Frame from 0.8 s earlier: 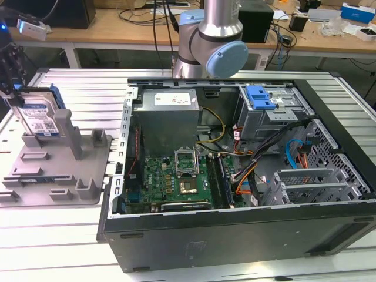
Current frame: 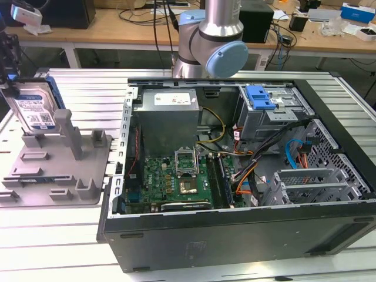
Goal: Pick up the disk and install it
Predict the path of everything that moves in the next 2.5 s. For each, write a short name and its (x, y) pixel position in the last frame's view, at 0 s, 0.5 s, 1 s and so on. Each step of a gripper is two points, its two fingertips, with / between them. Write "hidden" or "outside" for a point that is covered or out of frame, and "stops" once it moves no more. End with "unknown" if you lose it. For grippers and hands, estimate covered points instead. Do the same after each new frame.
hard drive in blue caddy: (35, 106) (32, 99) (29, 91) (25, 78) (20, 64) (16, 53)
gripper: (17, 89)/(11, 96) (13, 81)/(6, 88) (7, 70)/outside outside outside outside

